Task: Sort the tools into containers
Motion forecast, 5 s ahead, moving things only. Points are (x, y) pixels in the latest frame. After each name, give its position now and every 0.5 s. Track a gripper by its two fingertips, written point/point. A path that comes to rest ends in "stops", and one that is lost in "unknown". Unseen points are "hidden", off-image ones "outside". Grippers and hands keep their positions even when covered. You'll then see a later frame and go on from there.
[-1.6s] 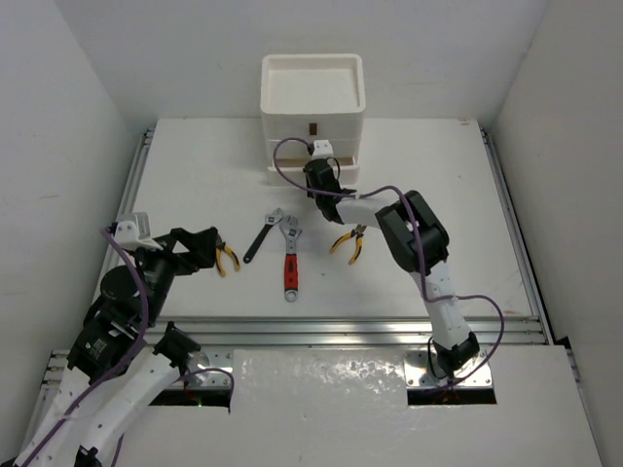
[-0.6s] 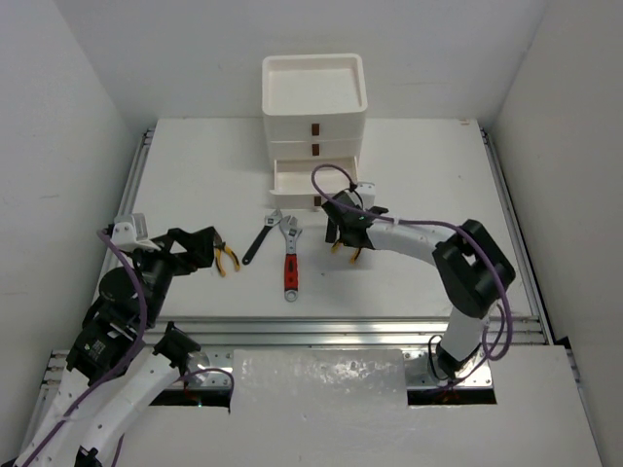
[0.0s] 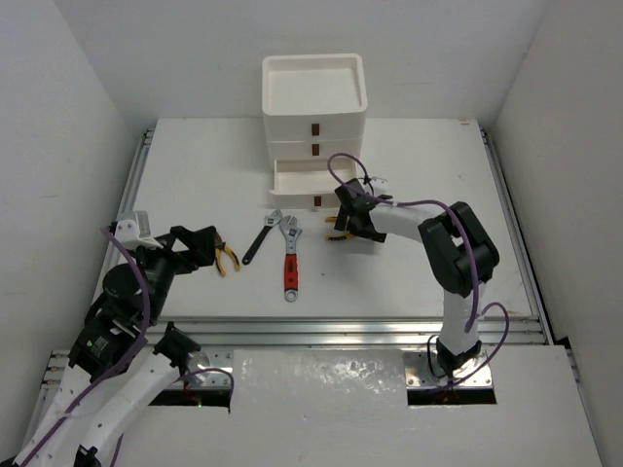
yellow long-nose pliers: (348, 228) (348, 230) (348, 233) (347, 238) (349, 245) (351, 245) (334, 207) (321, 188) (312, 179) stops
robot's left gripper: (177, 233)/(213, 227) (178, 233)/(213, 227) (179, 233)/(215, 227) (179, 233)/(214, 227) (178, 233)/(213, 228) (177, 233)/(212, 228) (178, 233)/(213, 227) (178, 233)/(213, 227) (184, 233)/(220, 226) (205, 245)/(237, 228) (209, 246)/(236, 230)
robot's right gripper: (347, 228)/(374, 236) (351, 222)/(378, 236) (353, 221)/(376, 238) (364, 230)/(369, 234) (349, 229)/(352, 230) (353, 227)/(357, 227) (338, 189)/(341, 190) (329, 162)/(331, 165) (315, 141)/(334, 162) (318, 204)/(347, 205) (335, 276)/(360, 272)

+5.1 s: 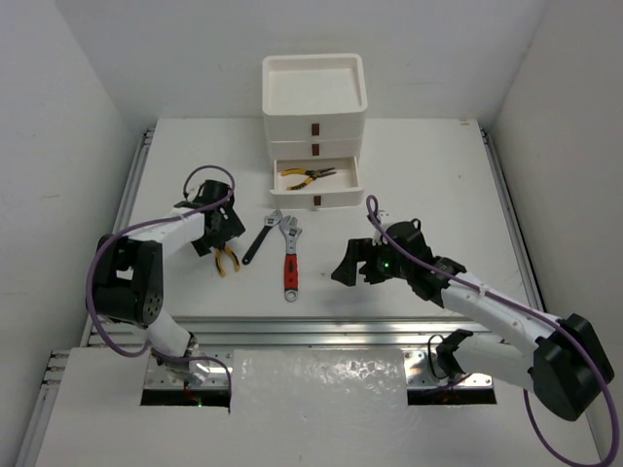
white bottom drawer: (316, 182) (316, 182) (316, 182) (316, 182) (316, 182) (316, 182) (316, 182) (316, 181) (314, 176) (313, 168) (312, 164)
yellow combination pliers: (225, 254) (225, 254) (246, 230) (282, 190) (310, 162) (315, 175) (315, 178) (315, 178) (313, 170) hidden hidden
robot's left gripper: (210, 250)/(234, 236) (215, 250)/(223, 245) (217, 236)/(224, 232) (272, 177)/(278, 174) (306, 156)/(310, 151) (308, 149)/(322, 132) (225, 158)/(250, 144) (169, 229)/(206, 222) (149, 241)/(184, 231) stops
robot's right gripper: (333, 276)/(357, 272) (333, 274)/(357, 269) (337, 274)/(361, 270) (352, 267)/(378, 265) (362, 267)/(390, 264) (357, 265)/(387, 263) (336, 218)/(346, 218) (326, 201)/(332, 202) (318, 194)/(323, 195) (311, 180)/(316, 181) (305, 176)/(312, 174)

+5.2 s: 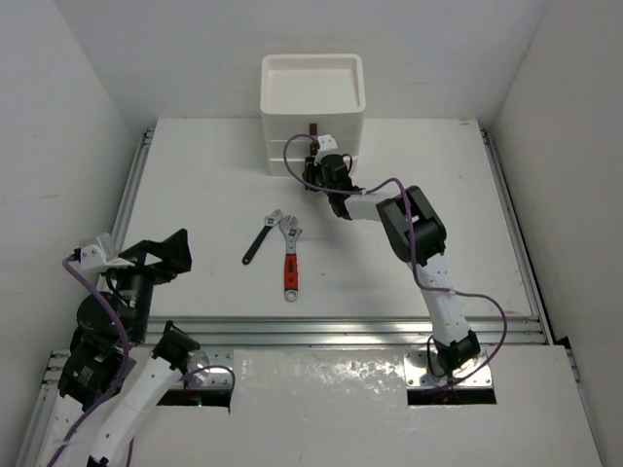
red-handled adjustable wrench: (290, 258) (290, 258) (290, 258) (290, 258) (290, 258) (292, 258) (309, 260) (310, 223) (309, 129) (326, 91) (330, 65)
robot's left gripper: (150, 240)/(185, 230) (151, 240)/(186, 230) (178, 233)/(214, 225) (183, 232)/(219, 224) (189, 231)/(224, 225) (189, 230)/(225, 226) (191, 230)/(226, 226) (202, 231)/(236, 227) (199, 232)/(232, 228) (206, 233)/(239, 230) (208, 234)/(240, 231)
robot's right gripper: (304, 173)/(312, 171) (304, 176)/(313, 173) (280, 194)/(311, 189) (275, 240)/(307, 236) (280, 249)/(306, 246) (293, 244)/(294, 244) (306, 245)/(310, 244) (302, 224)/(306, 223) (302, 94)/(307, 91) (329, 72)/(334, 70) (327, 49)/(332, 47)

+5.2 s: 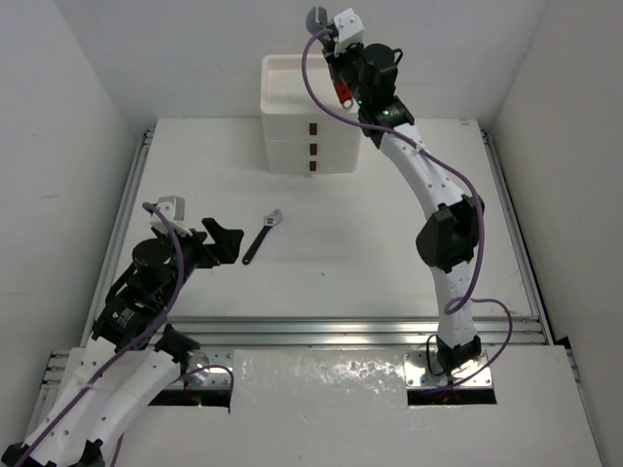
red-handled adjustable wrench: (332, 56) (333, 55) (328, 61) (316, 76) (308, 89) stops
black-handled adjustable wrench: (262, 235) (262, 235) (262, 235) (262, 235) (262, 235) (262, 235) (262, 235) (262, 235) (264, 236) (269, 214) (276, 125)
robot's left gripper: (208, 234)/(241, 231) (209, 234)/(241, 232) (209, 234)/(242, 232) (209, 234)/(242, 232) (209, 234)/(242, 232) (236, 235)/(269, 233) (258, 224)/(285, 224) (259, 236)/(276, 237) (266, 234)/(267, 234) (269, 216)/(272, 216) (273, 131)/(277, 130)
robot's right gripper: (328, 45)/(333, 42) (327, 45)/(332, 42) (322, 51)/(326, 48) (310, 68)/(332, 54) (293, 75)/(325, 57) (339, 170)/(376, 163) (360, 241)/(394, 235) (362, 252)/(394, 243) (362, 256)/(394, 246) (361, 256)/(392, 245) (366, 255)/(397, 244)

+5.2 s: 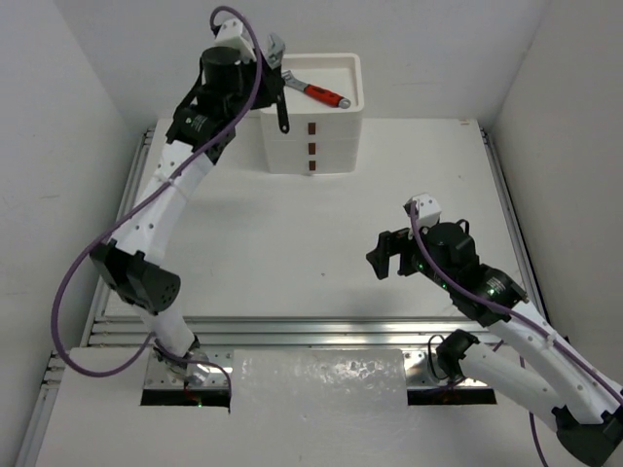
black-handled adjustable wrench: (278, 83) (300, 80) (296, 75) (295, 71) (306, 67) (312, 70) (319, 79) (322, 83) stops
robot's left gripper: (274, 81)/(278, 80) (296, 76)/(298, 74) (291, 62)/(292, 59) (292, 68)/(293, 66) (303, 64)/(304, 61) (310, 68)/(311, 65) (314, 74)/(316, 65) (315, 75)/(319, 59) (266, 83)/(292, 65) (187, 213)/(223, 202) (165, 235)/(201, 223)
robot's right gripper: (368, 255)/(400, 243) (367, 257)/(399, 246) (367, 262)/(399, 250) (366, 266)/(397, 254) (365, 267)/(396, 255) (365, 269)/(395, 257) (364, 269)/(395, 256) (364, 268)/(395, 256) (374, 263)/(407, 253) (408, 259)/(446, 255) (411, 264)/(448, 261)

